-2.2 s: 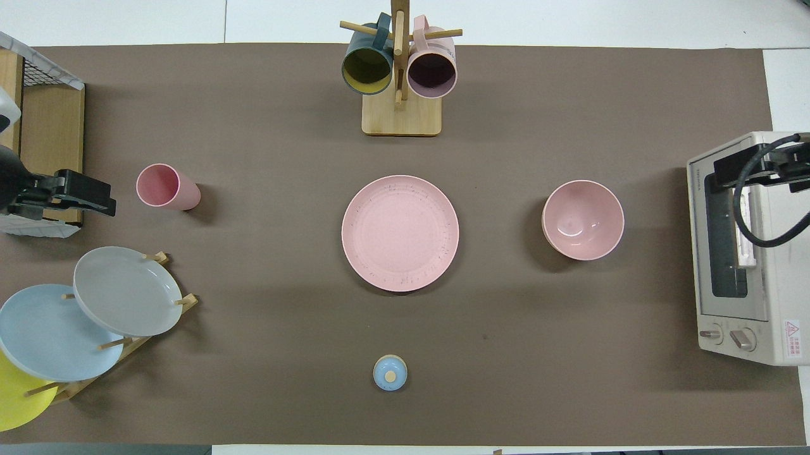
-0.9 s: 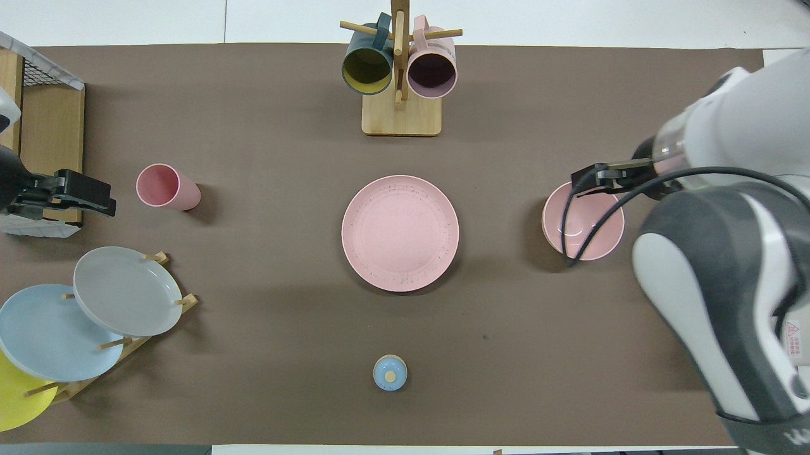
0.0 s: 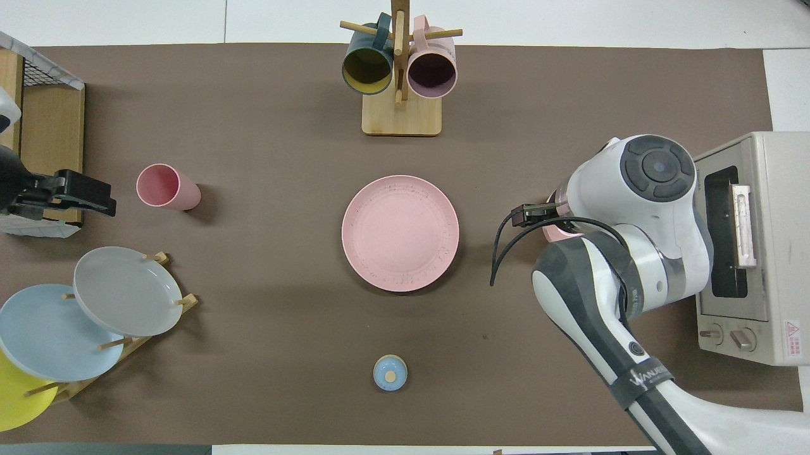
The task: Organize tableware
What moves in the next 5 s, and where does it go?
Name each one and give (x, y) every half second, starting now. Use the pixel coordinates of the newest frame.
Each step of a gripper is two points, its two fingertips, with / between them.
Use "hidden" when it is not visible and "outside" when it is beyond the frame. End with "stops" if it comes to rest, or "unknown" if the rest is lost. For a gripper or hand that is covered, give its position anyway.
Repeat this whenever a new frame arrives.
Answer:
pink bowl: (583, 220) (583, 220) (583, 220) (567, 215) (528, 207) (444, 215) (398, 226) (401, 235) (399, 242) stops
robot's left gripper: (108, 207)/(39, 211) (108, 207)/(39, 211) (108, 207)/(39, 211) (108, 207)/(39, 211) (108, 207)/(39, 211) (108, 207)/(39, 211) (128, 204)/(64, 207) (186, 173)/(135, 175) (195, 171)/(147, 176) (201, 187)/(169, 191) (185, 184)/(183, 185)
robot's right gripper: (577, 221)/(530, 224) (565, 226)/(529, 228) (558, 225)/(538, 227) (541, 226)/(539, 226) (459, 213)/(456, 214) (355, 224)/(353, 225) (369, 228)/(367, 228) (367, 238)/(365, 238) (370, 242)/(358, 242) (430, 199)/(379, 196) (631, 191)/(561, 188)

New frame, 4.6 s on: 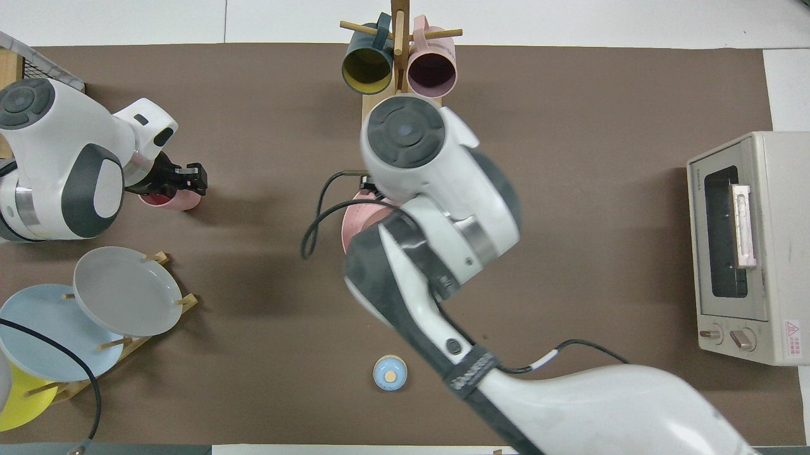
pink cup: (167, 187) (168, 184) (256, 189) (334, 198) hidden hidden hidden hidden (395, 239) stops
robot's left gripper: (199, 189)/(174, 192) (182, 180)/(179, 180) (221, 169)/(218, 169) (384, 199)/(381, 200) (403, 212)/(401, 212) (408, 220)/(406, 221) (408, 224)/(406, 224) (410, 227)/(407, 228) (424, 223)/(392, 232) (405, 219)/(352, 232) (226, 197)/(159, 210)
robot's right gripper: (470, 185)/(416, 181) (658, 193)/(585, 190) (726, 213)/(653, 214) (770, 214)/(697, 218) (774, 218)/(701, 222) (791, 217)/(718, 220) stops

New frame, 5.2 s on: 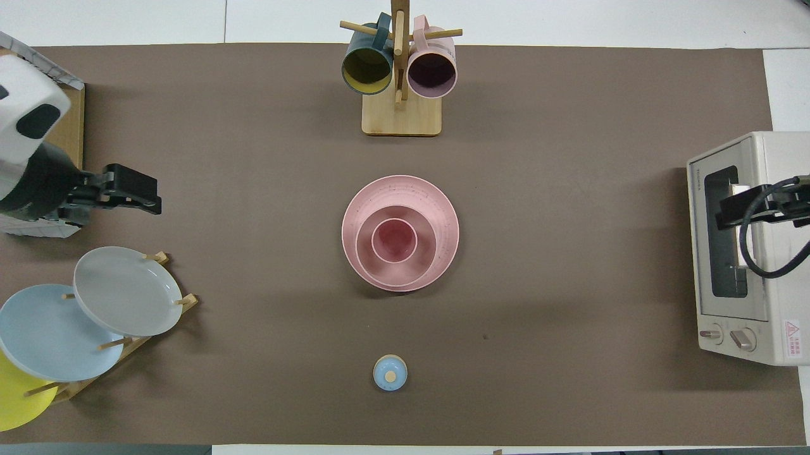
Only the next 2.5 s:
robot's left gripper: (153, 205)/(86, 215) (137, 219)/(72, 226) (99, 227)/(27, 234) stops

